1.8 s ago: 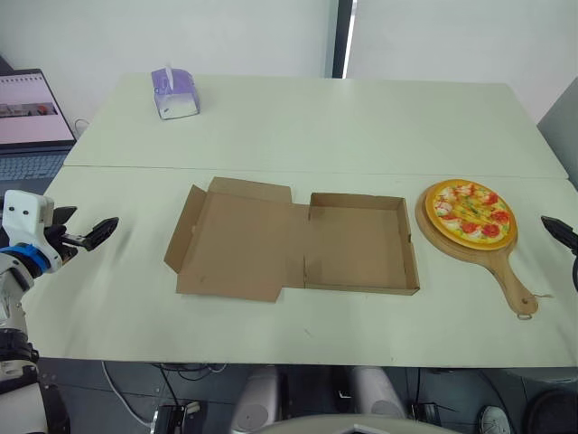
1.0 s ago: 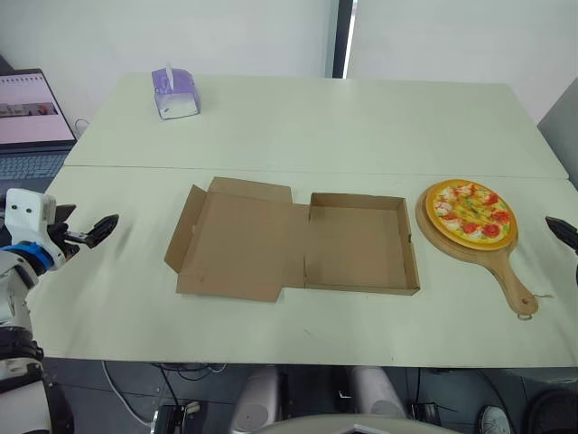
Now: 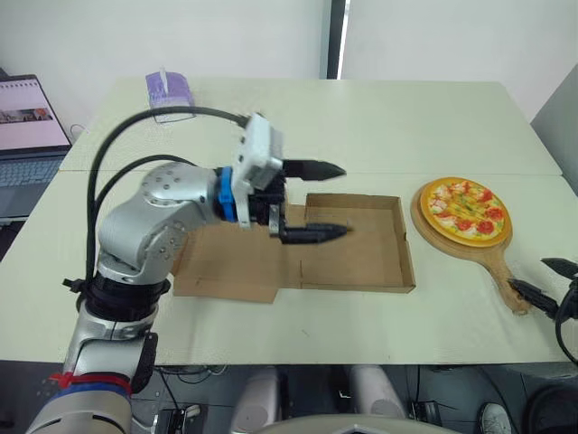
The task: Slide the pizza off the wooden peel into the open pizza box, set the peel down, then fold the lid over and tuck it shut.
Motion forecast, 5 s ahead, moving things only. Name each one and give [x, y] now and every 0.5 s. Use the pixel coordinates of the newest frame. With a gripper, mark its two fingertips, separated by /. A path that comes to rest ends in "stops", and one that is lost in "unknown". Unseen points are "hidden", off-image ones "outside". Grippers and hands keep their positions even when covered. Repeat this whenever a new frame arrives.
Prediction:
round pizza: [471, 214] [471, 214] [463, 209] [455, 191] [431, 148] [390, 149] [374, 159] [368, 195] [362, 231] [359, 243] [359, 247]
wooden pizza peel: [472, 236] [472, 236] [466, 230] [458, 213] [436, 170] [397, 165] [383, 168] [381, 164] [379, 160] [391, 135] [407, 122]
left gripper: [346, 173]/[350, 230] [361, 198]/[366, 258] [361, 201]/[367, 259] [348, 189]/[355, 244] [331, 171]/[340, 222] [310, 165]/[319, 216] [306, 169]/[314, 219] stops
right gripper: [508, 280]/[541, 260] [482, 268]/[516, 255] [486, 264]/[504, 258] [479, 250]/[497, 242] [461, 213]/[480, 201] [432, 208]/[447, 192] [420, 209]/[433, 192] [420, 205]/[433, 188] [419, 201]/[432, 183] [428, 176]/[443, 157] [443, 169]/[460, 150]

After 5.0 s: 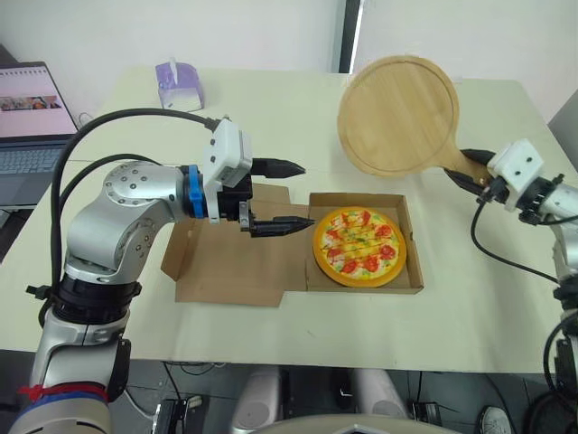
round pizza: [359, 247] [359, 247] [359, 247] [359, 247] [359, 247] [359, 247] [359, 247] [357, 248] [353, 249] [349, 251] [345, 245]
wooden pizza peel: [407, 122] [512, 196] [511, 218] [511, 240] [510, 262] stops
cardboard pizza box: [288, 244] [288, 244] [288, 244] [288, 244] [288, 244] [288, 244] [288, 244] [287, 245] [283, 243] [275, 241] [274, 222]
left gripper: [306, 172]/[315, 222] [365, 177]/[369, 236] [326, 193]/[339, 239] [287, 210]/[308, 241] [247, 226]/[277, 244] [213, 280]/[224, 293] [208, 289]/[210, 301] [215, 283]/[216, 293] [209, 284]/[210, 291] [198, 278]/[200, 284] [197, 246]/[199, 250]
right gripper: [443, 169]/[460, 150] [535, 242]/[557, 233] [476, 221]/[497, 201] [417, 200]/[436, 168] [359, 179]/[376, 136] [308, 207]/[312, 156] [284, 224]/[285, 170] [284, 226]/[286, 174] [288, 224]/[291, 172] [309, 207]/[316, 161] [384, 170]/[386, 163]

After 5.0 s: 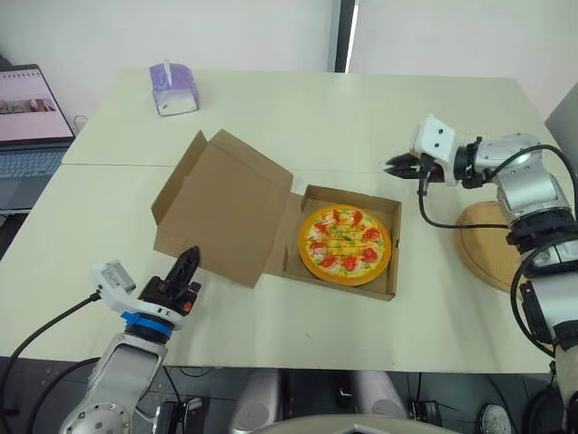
round pizza: [345, 245] [347, 247] [350, 257] [341, 260] [331, 260] [329, 259] [325, 259] stops
cardboard pizza box: [274, 222] [278, 222] [294, 221] [319, 214] [339, 205] [338, 208] [332, 207] [327, 208] stops
left gripper: [197, 246]/[199, 250] [201, 242]/[202, 247] [210, 217]/[211, 222] [249, 180]/[249, 184] [283, 148]/[283, 151] [290, 147]/[290, 150] [280, 149]/[280, 152] [272, 151]/[272, 154] [273, 152]/[273, 155] [263, 151]/[275, 156] [251, 141]/[271, 148]
right gripper: [384, 170]/[386, 163] [392, 201]/[393, 198] [406, 223]/[406, 221] [401, 251]/[401, 247] [390, 272]/[390, 268] [390, 235]/[396, 222] [387, 205]/[406, 184] [380, 172]/[411, 145] [378, 149]/[402, 132] [382, 140]/[394, 132] [384, 137]/[390, 134]

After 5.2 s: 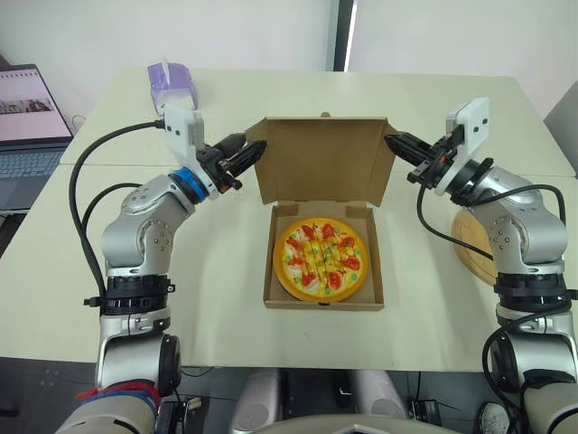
round pizza: [322, 259] [320, 259] [318, 258] [317, 257] [316, 257] [314, 257] [311, 257] [309, 257] [307, 257] [301, 258] [297, 258]
cardboard pizza box: [323, 210] [322, 209] [320, 203] [319, 206] [318, 211] [315, 218] [314, 230] [314, 242] [310, 243] [301, 237] [294, 230]
left gripper: [247, 136]/[266, 142] [256, 139]/[264, 142] [264, 131]/[270, 134] [265, 141]/[270, 143] [264, 155]/[269, 157] [261, 167]/[266, 170] [260, 185]/[266, 188] [259, 210]/[264, 215] [249, 207]/[256, 211] [241, 184]/[247, 187] [227, 179]/[234, 181]
right gripper: [384, 137]/[390, 134] [379, 135]/[385, 132] [370, 128]/[377, 125] [367, 130]/[374, 126] [366, 134]/[372, 130] [363, 145]/[370, 141] [363, 169]/[370, 164] [365, 192]/[373, 186] [360, 198]/[368, 191] [348, 189]/[356, 184] [340, 173]/[347, 170]

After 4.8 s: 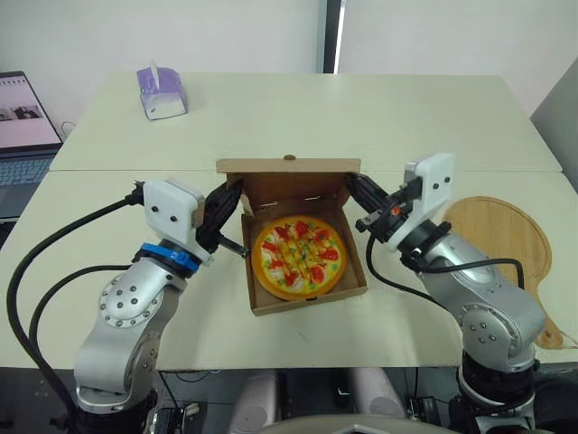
cardboard pizza box: [297, 231] [289, 229] [292, 237] [295, 246] [298, 254] [299, 253] [300, 252] [300, 251] [300, 243] [299, 238] [299, 238]
left gripper: [237, 177]/[243, 180] [212, 181]/[219, 184] [220, 202]/[226, 206] [227, 223]/[233, 228] [235, 244]/[240, 250] [235, 242]/[241, 248] [235, 241]/[241, 246] [235, 241]/[242, 246] [224, 248]/[241, 258] [189, 208]/[204, 216] [212, 157]/[217, 161]
right gripper: [344, 176]/[350, 173] [335, 169]/[341, 165] [340, 192]/[346, 188] [344, 215]/[350, 210] [349, 238]/[354, 232] [361, 224]/[369, 213] [373, 211]/[384, 193] [359, 213]/[364, 205] [348, 217]/[350, 213] [347, 218]/[348, 214] [356, 212]/[357, 208]

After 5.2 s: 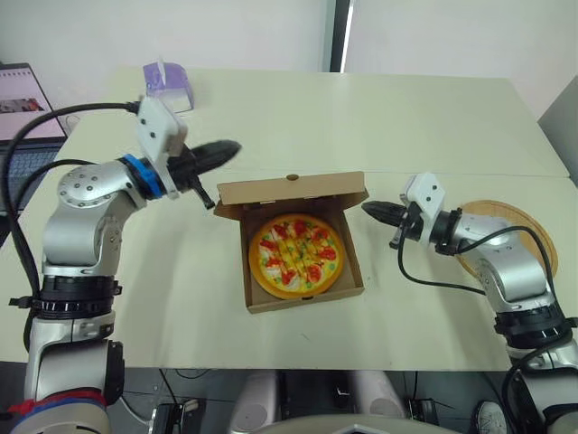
cardboard pizza box: [299, 238] [300, 249] stops
left gripper: [238, 143]/[241, 146] [256, 189]/[257, 192] [259, 212]/[260, 215] [260, 220]/[261, 223] [261, 226]/[262, 230] [263, 229]/[264, 232] [264, 230]/[264, 234] [267, 239]/[268, 243] stops
right gripper: [361, 207]/[362, 203] [350, 214]/[352, 211] [364, 226]/[365, 222] [378, 222]/[384, 189] [351, 273]/[350, 219] [349, 284]/[345, 231] [345, 281]/[343, 231] [343, 282]/[343, 234] [349, 276]/[348, 226] [355, 260]/[356, 241] [364, 260]/[364, 257]

